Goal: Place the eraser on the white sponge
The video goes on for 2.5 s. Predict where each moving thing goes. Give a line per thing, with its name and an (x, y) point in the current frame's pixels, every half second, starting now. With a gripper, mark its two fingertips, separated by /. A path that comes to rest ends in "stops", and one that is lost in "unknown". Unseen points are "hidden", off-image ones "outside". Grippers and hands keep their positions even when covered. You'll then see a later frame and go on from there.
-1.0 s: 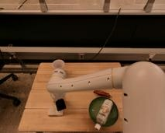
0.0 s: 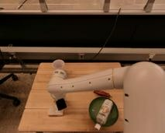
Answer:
black eraser: (61, 105) (61, 105) (61, 105) (58, 105) (55, 107) (54, 108)
robot's right gripper: (59, 101)/(57, 102) (59, 101)/(56, 102) (58, 101)/(56, 102) (56, 102)/(53, 103) (57, 102)/(45, 109) (59, 101)/(43, 111)

